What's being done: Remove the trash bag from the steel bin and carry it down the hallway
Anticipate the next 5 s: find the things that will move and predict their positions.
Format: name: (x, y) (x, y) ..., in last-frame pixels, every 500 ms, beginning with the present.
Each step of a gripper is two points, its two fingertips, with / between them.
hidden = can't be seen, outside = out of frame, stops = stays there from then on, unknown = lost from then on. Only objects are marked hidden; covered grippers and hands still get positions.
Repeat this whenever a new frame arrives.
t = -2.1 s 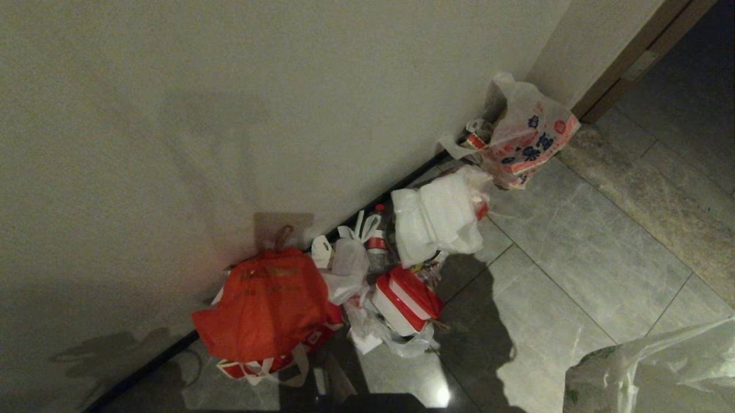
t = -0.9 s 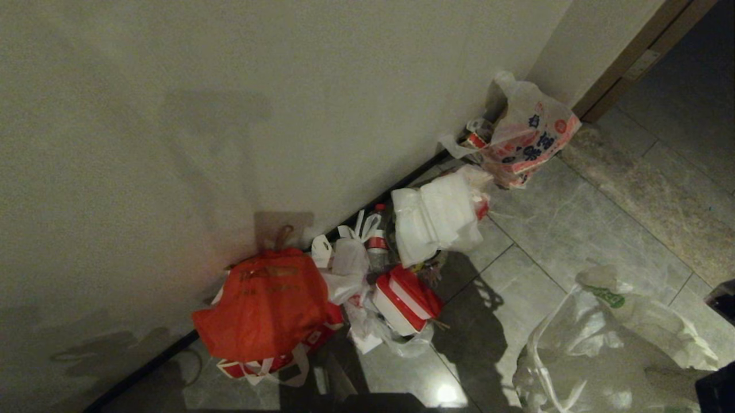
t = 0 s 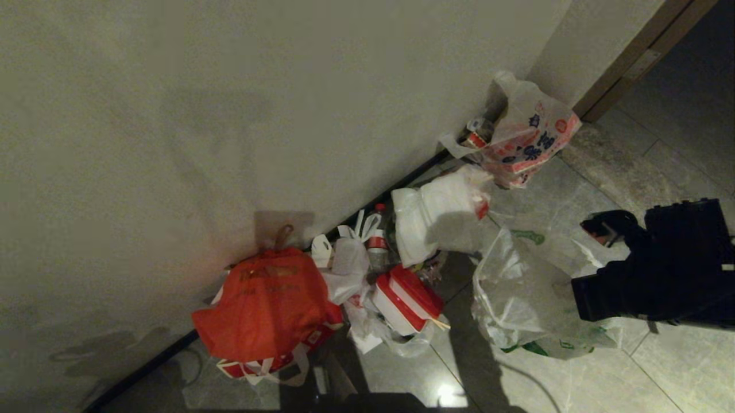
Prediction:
white plastic trash bag with green print: (543, 294) (522, 282) (508, 274) (496, 289) (490, 296) stops
robot's right gripper: (556, 291)/(557, 291) (531, 277)/(532, 277) (519, 272)/(520, 271) (505, 277)/(530, 269) (514, 283)/(552, 272) (535, 288)/(581, 275) (545, 279)/(595, 265) (548, 280)/(598, 267) (578, 275)/(591, 272) (621, 320)/(623, 320) outside

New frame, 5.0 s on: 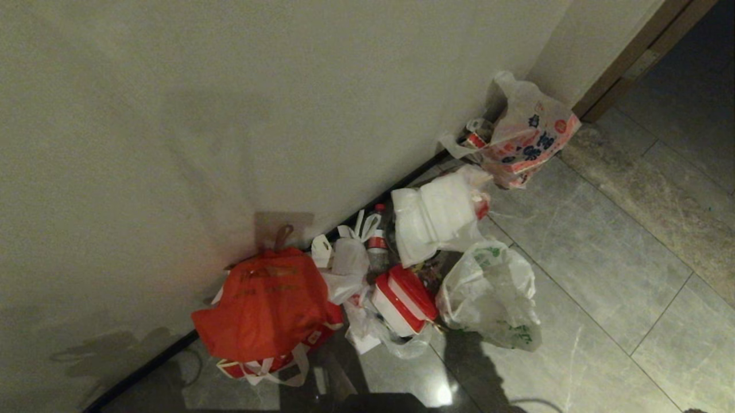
white plastic trash bag with green print: (490, 296) (490, 296) (490, 296) (490, 296) (490, 296) (489, 298) (488, 299) (486, 306) (481, 318) (477, 330) (475, 343)

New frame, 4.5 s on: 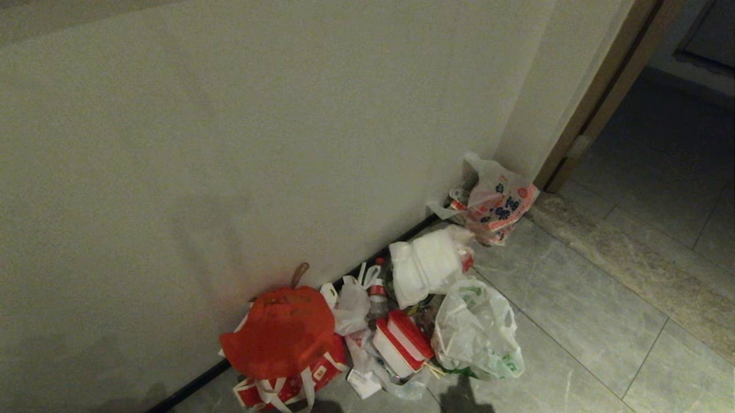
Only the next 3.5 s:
white plastic trash bag with green print: (477, 330) (475, 344) (473, 358) (472, 368) stops

